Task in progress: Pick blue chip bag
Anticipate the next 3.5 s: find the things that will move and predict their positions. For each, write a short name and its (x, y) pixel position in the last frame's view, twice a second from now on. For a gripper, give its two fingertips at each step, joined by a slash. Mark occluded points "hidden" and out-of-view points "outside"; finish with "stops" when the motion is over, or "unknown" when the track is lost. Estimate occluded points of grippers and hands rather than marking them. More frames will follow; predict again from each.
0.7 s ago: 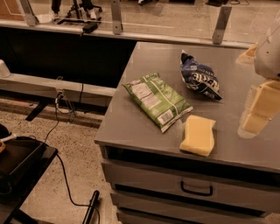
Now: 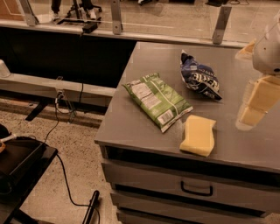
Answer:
robot gripper: (243, 127)/(237, 57) (231, 106)/(232, 45) (220, 99)/(223, 47) (208, 98)/(211, 56) (196, 98)/(199, 64) (196, 91)/(198, 66) (196, 85)/(197, 68) (196, 81)/(196, 70)

